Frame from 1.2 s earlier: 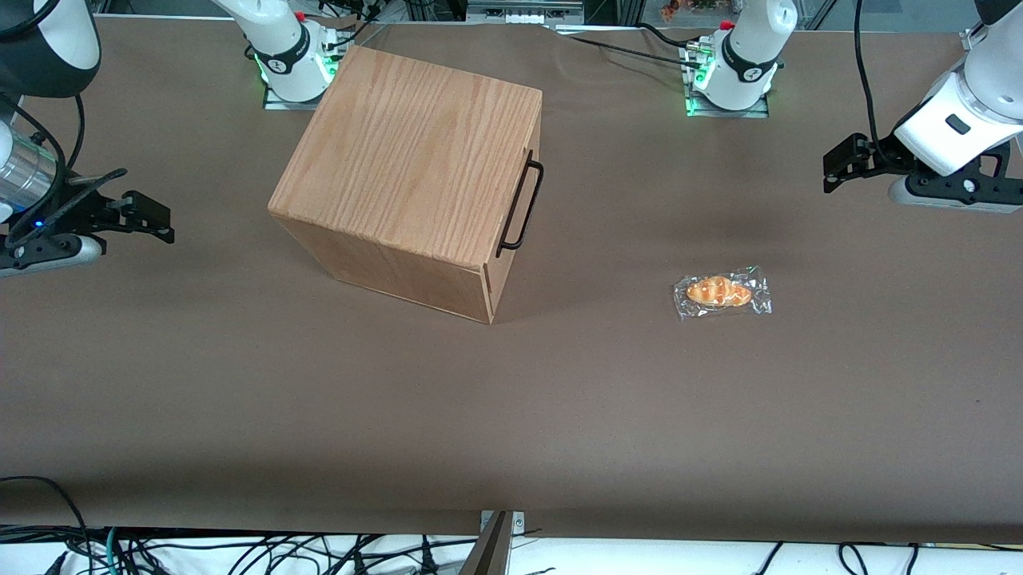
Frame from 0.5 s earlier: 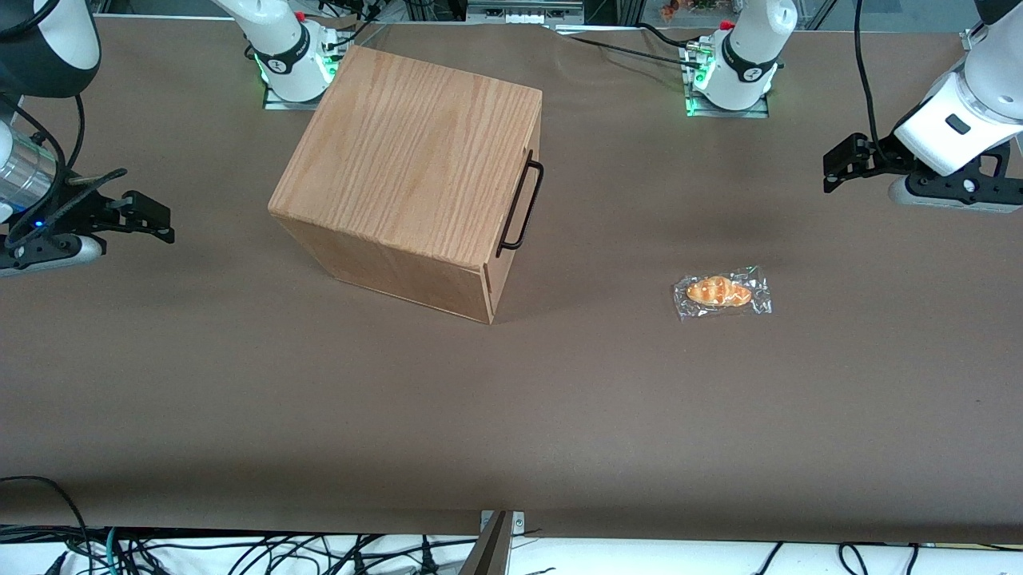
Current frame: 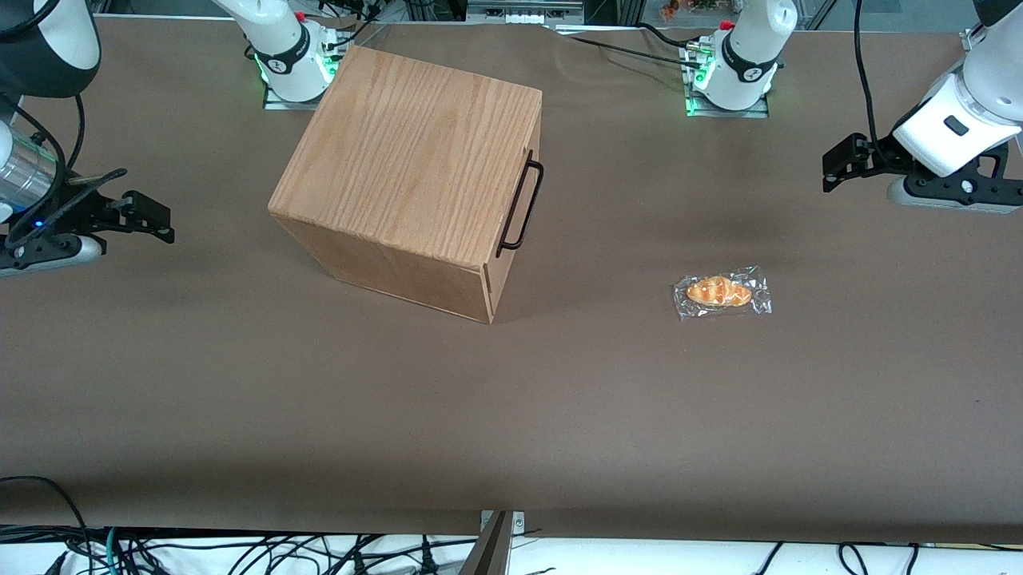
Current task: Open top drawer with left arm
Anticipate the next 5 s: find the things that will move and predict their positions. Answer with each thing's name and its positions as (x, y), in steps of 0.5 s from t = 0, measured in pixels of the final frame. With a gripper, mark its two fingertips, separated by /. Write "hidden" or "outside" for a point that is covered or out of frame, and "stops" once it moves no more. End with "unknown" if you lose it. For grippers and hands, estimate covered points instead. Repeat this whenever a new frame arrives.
wooden top drawer with black handle: (443, 179) (443, 179) (443, 179) (443, 179) (443, 179) (443, 179) (443, 179) (443, 179) (448, 180) (466, 185) (485, 190)
gripper: (826, 185)/(893, 190) (826, 184)/(892, 190) (813, 177)/(876, 184) (718, 177)/(768, 192) (599, 208)/(644, 229) (531, 201)/(575, 223) (522, 205)/(565, 227) (521, 207)/(563, 229) (528, 212)/(571, 234) (545, 218)/(589, 238) (570, 218)/(614, 237)

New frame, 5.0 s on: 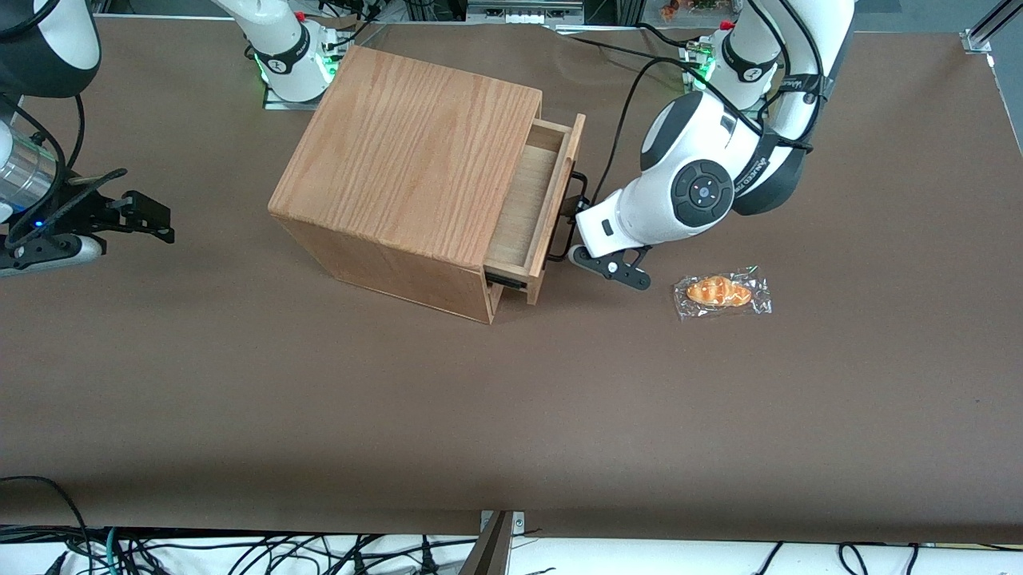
wooden top drawer with black handle: (486, 190) (503, 196) (521, 201) (542, 205) (560, 210) stops
gripper: (572, 219)/(617, 238) (586, 223)/(630, 242) (604, 228)/(647, 248) (627, 234)/(670, 255) (648, 238)/(690, 259) (645, 222)/(688, 246) (675, 194)/(722, 221) (780, 192)/(836, 212) (841, 190)/(908, 203) (831, 198)/(897, 202) (820, 189)/(887, 193)

